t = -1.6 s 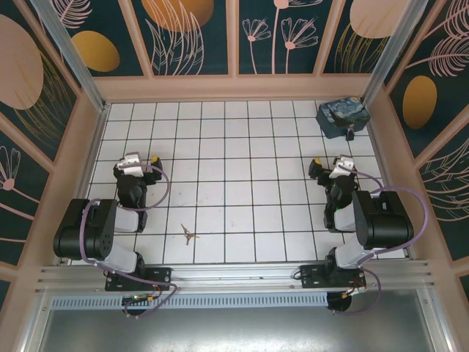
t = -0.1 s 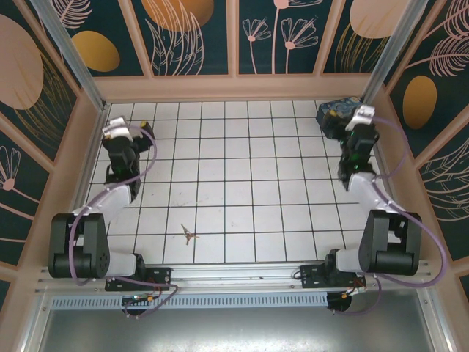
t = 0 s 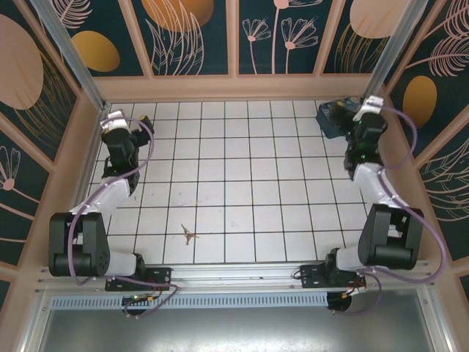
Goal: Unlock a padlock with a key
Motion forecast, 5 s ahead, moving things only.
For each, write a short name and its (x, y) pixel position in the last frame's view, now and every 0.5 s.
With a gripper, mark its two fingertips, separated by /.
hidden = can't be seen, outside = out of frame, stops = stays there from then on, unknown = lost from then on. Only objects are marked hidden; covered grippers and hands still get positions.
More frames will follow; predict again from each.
blue Starry Night tin box: (343, 117) (343, 117) (343, 117) (343, 117) (333, 122) (314, 131) (279, 151) (275, 153) (260, 154) (234, 158) (232, 158)
small black padlock: hidden hidden (350, 135) (350, 135) (343, 137) (330, 142) (288, 166) (283, 169) (268, 171) (238, 176) (235, 177)
robot's left gripper: (116, 126)/(141, 116) (166, 144)/(192, 138) (200, 159)/(224, 160) (208, 154)/(232, 156) (207, 152)/(232, 154) (207, 148)/(232, 149) (235, 166)/(257, 164) (236, 161)/(258, 155) (206, 164)/(227, 154) (187, 179)/(209, 168) (172, 205)/(190, 196)
robot's right gripper: (340, 104)/(367, 110) (365, 102)/(387, 113) (362, 94)/(384, 104) (353, 98)/(373, 108) (341, 99)/(361, 106) (320, 111)/(340, 115) (282, 138)/(302, 141) (283, 143)/(304, 147) (270, 151)/(287, 154) (237, 162)/(254, 163) (248, 151)/(262, 152)

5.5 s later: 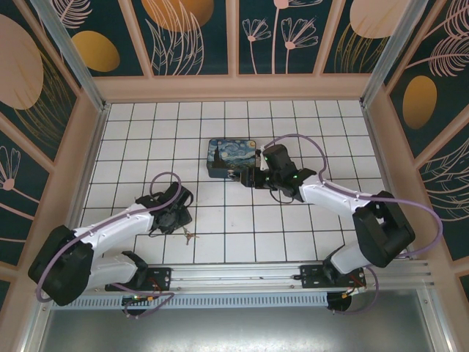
small metal keys on a ring: (189, 235) (189, 235) (189, 235) (190, 232) (197, 219) (208, 205) (210, 206) (211, 209) (211, 212) stops
robot's left gripper: (175, 223)/(186, 217) (179, 225)/(187, 221) (182, 226)/(186, 224) (184, 225)/(184, 225) (197, 206)/(198, 206) (206, 198)/(207, 197) (209, 197)/(209, 197) (207, 196)/(208, 196) (194, 195)/(201, 187) (190, 213)/(195, 210) (199, 219)/(208, 220)
robot's right gripper: (241, 177)/(251, 177) (240, 177)/(249, 176) (238, 178)/(247, 177) (231, 181)/(241, 179) (223, 209)/(226, 206) (209, 208)/(212, 203) (207, 209)/(209, 205) (205, 205)/(205, 205) (214, 197)/(214, 197) (228, 200)/(230, 199) (230, 196)/(231, 195)

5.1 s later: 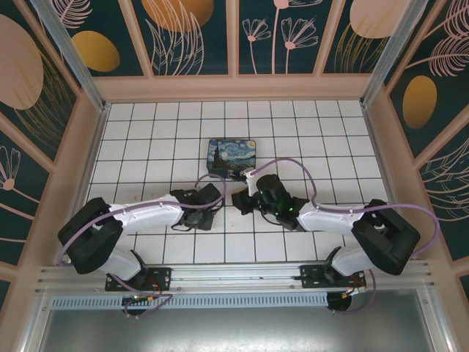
small metal keys on a ring: (212, 213) hidden hidden hidden hidden hidden (237, 209) (237, 209) (238, 207) stops
robot's left gripper: (198, 219)/(208, 220) (199, 216)/(206, 219) (204, 218)/(207, 219) (206, 214)/(206, 214) (220, 204)/(221, 205) (233, 209)/(233, 209) (235, 210)/(235, 210) (235, 211)/(236, 211) (236, 211)/(236, 211) (238, 207)/(238, 207) (238, 207)/(238, 207)
robot's right gripper: (230, 195)/(232, 194) (233, 191)/(234, 190) (233, 190)/(235, 189) (235, 191)/(236, 190) (237, 202)/(239, 200) (239, 207)/(240, 203) (238, 206)/(238, 202) (237, 207)/(237, 202) (243, 198)/(243, 192) (239, 200)/(239, 195) (239, 200)/(239, 200)

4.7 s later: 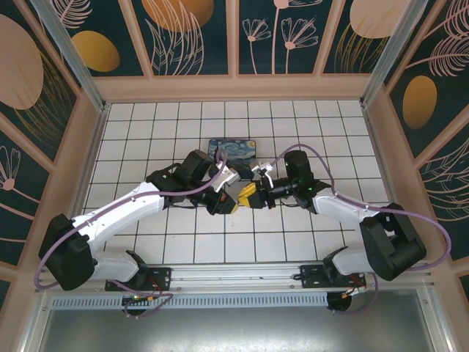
small metal keys on a ring: (238, 205) (239, 205) (240, 197) (241, 185) (239, 182) (239, 182) (238, 181) (239, 184) (239, 193) stops
robot's left gripper: (238, 207)/(238, 207) (237, 208)/(238, 208) (230, 198)/(239, 204) (226, 183)/(236, 183) (232, 181)/(237, 179) (232, 180)/(234, 179) (232, 179)/(233, 179) (233, 186)/(233, 186) (235, 192)/(235, 192) stops
robot's right gripper: (239, 200)/(239, 197) (241, 202)/(241, 202) (244, 190)/(244, 190) (246, 180)/(246, 180) (240, 179)/(240, 179) (238, 178)/(238, 178) (237, 179)/(237, 179) (249, 174)/(252, 176) (241, 184)/(243, 182) (241, 191)/(241, 189) (242, 194)/(242, 191)

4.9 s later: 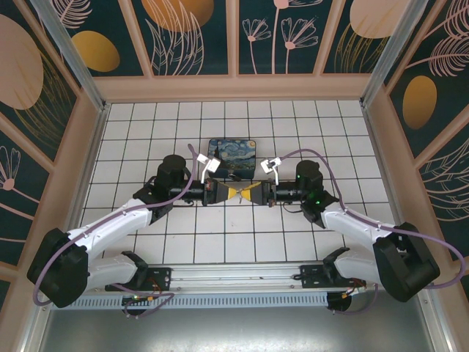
small metal keys on a ring: (239, 194) (239, 194) (240, 194) (240, 197) (241, 195) (242, 193) (243, 194) (248, 192) (257, 186) (268, 180) (270, 182)
robot's left gripper: (236, 191)/(236, 191) (236, 191)/(237, 191) (236, 190)/(236, 190) (236, 190)/(236, 190) (237, 191)/(237, 191) (237, 190)/(237, 190) (237, 191)/(237, 191) (233, 180)/(240, 183) (219, 186)/(232, 184) (224, 187)/(238, 182) (233, 176)/(243, 171)
robot's right gripper: (242, 193)/(242, 192) (243, 187)/(244, 184) (239, 189)/(240, 186) (241, 195)/(242, 193) (241, 192)/(242, 188) (240, 190)/(240, 188) (241, 191)/(241, 191) (243, 190)/(243, 190) (259, 182)/(259, 182) (269, 174)/(269, 174) (271, 178)/(272, 178)

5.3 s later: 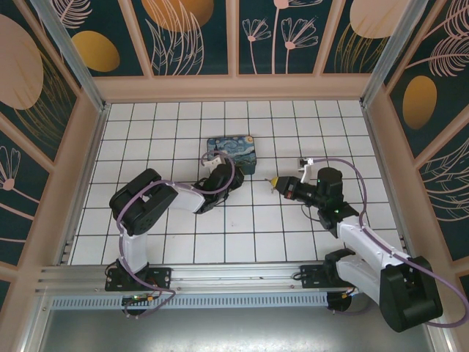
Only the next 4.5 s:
blue Starry Night tin box: (232, 155) (237, 159) (242, 162) (245, 164) (245, 164) (241, 170) (242, 171) (246, 167) (251, 164) (251, 164)
small black padlock: hidden hidden (251, 185) (250, 179) (249, 169) (244, 174) (244, 175) (247, 171) (250, 168) (250, 168)
small metal keys on a ring: (271, 184) (272, 190) (273, 196) (271, 195) (267, 188) (262, 189) (261, 188) (262, 186) (264, 183) (262, 181)
robot's left gripper: (236, 175)/(242, 172) (246, 181)/(250, 179) (255, 185)/(256, 185) (252, 181)/(253, 181) (248, 170)/(248, 170) (242, 175)/(242, 174) (242, 179)/(243, 178) (247, 171)/(247, 171) stops
robot's right gripper: (272, 180)/(272, 180) (273, 188)/(273, 188) (274, 195)/(274, 195) (272, 193)/(272, 193) (269, 183)/(269, 183) (263, 183)/(263, 183) (259, 184)/(259, 184) (259, 184)/(260, 184) (266, 180)/(266, 180) (264, 176)/(264, 176)

